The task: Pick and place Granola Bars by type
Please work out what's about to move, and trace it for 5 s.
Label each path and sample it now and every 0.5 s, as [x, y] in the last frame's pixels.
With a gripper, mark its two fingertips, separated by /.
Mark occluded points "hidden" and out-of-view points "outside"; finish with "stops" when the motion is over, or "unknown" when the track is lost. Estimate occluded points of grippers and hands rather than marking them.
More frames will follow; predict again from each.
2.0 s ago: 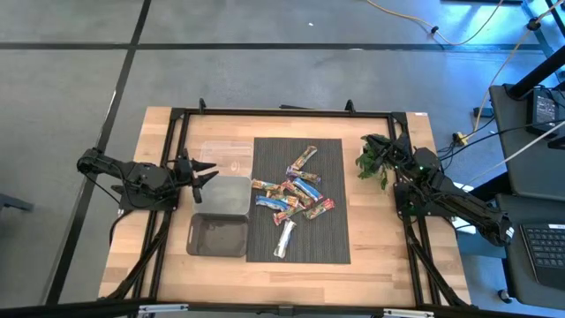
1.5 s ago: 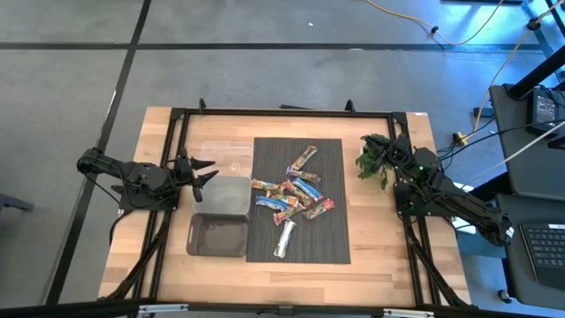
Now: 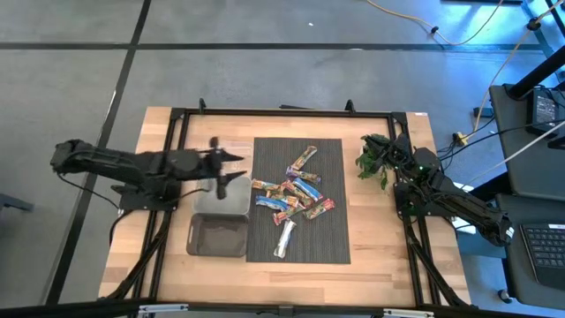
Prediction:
green-ended granola bar: [266, 185] [266, 185] [266, 185] [266, 185] [266, 185] [266, 186] [266, 187] [267, 187] hidden hidden [244, 157]
robot's left gripper: [246, 160]/[248, 171] [276, 167]/[276, 177] [277, 175]/[276, 184] [277, 172]/[276, 183] [274, 168]/[273, 183] [274, 178]/[272, 191] [273, 179]/[271, 191] [274, 182]/[271, 192] [277, 182]/[276, 188] [281, 178]/[279, 184] [264, 155]/[264, 161]

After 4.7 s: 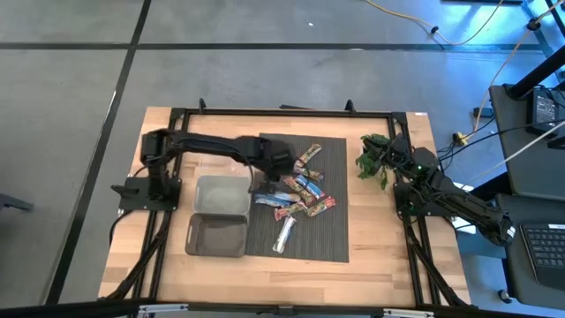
robot's left gripper: [280, 168]/[279, 174] [251, 152]/[251, 157] [236, 156]/[237, 161] [238, 154]/[239, 159] [237, 153]/[239, 162] [237, 152]/[239, 162] [257, 153]/[258, 163] [273, 184]/[271, 194] [278, 202]/[276, 212] [277, 197]/[275, 207] [275, 195]/[273, 205]

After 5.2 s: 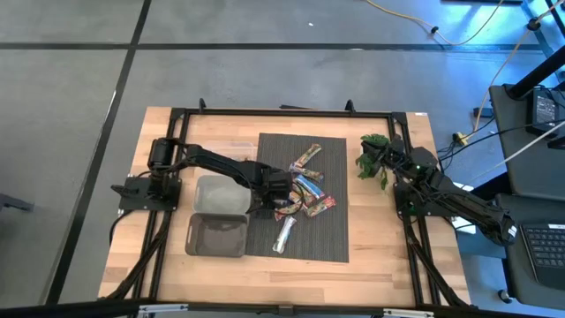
blue granola bar: [271, 201] [271, 200] [272, 200] [272, 200] [275, 195] [264, 185] [250, 187] [237, 190] [231, 193] stops
robot's left gripper: [275, 195]/[273, 205] [275, 194]/[273, 204] [274, 199]/[274, 203] [274, 198]/[274, 202] [277, 194]/[276, 198] [266, 183]/[265, 186] [238, 187]/[239, 191] [234, 192]/[235, 195] [234, 192]/[235, 196] [235, 188]/[236, 196] [252, 183]/[253, 191]

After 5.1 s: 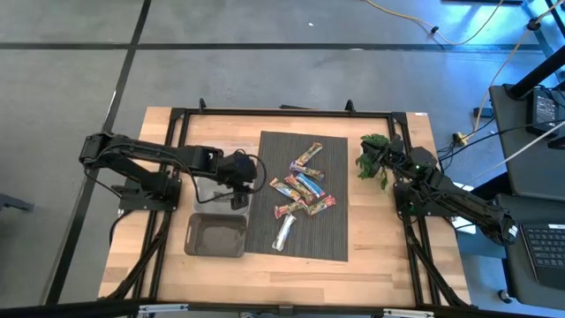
robot's left gripper: [253, 183]/[254, 191] [269, 173]/[270, 181] [270, 171]/[270, 180] [271, 162]/[271, 170] [270, 154]/[271, 162] [288, 175]/[287, 184] [294, 200]/[293, 208] [289, 202]/[290, 210] [286, 201]/[287, 209] [285, 205]/[287, 213] [288, 207]/[290, 215]

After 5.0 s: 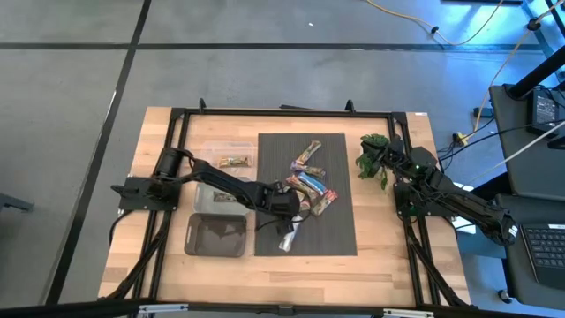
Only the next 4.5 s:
red granola bar: [294, 207] [295, 207] [295, 207] [296, 207] [293, 214] [289, 219] [287, 218] [277, 212] [253, 214] [234, 224]
dark gray ribbed mat: [304, 195] [305, 195] [306, 195] [307, 194] [304, 202] [301, 206] stops
white granola bar: [290, 233] [292, 233] [294, 233] [296, 233] [293, 242] [287, 246] [283, 246] stops
purple granola bar: [308, 170] [309, 169] [309, 169] [310, 169] [307, 176] [305, 180] stops
blue granola bar: [313, 184] [313, 183] [314, 182] [314, 182] [311, 190] [308, 194] stops
red granola bar: [303, 187] [304, 187] [305, 187] [305, 186] [302, 194] [299, 198] stops
red granola bar: [324, 202] [325, 202] [327, 201] [328, 201] [325, 209] [321, 215] stops
orange granola bar: [289, 191] [289, 191] [290, 191] [290, 192] [288, 199] [285, 202] stops
robot's left gripper: [289, 207]/[291, 214] [300, 210]/[302, 217] [300, 211]/[301, 218] [290, 207]/[292, 214] [287, 219]/[287, 223] [282, 223]/[281, 226] [282, 219]/[282, 222] [274, 211]/[274, 215] [242, 222]/[243, 226] [221, 235]/[221, 239]

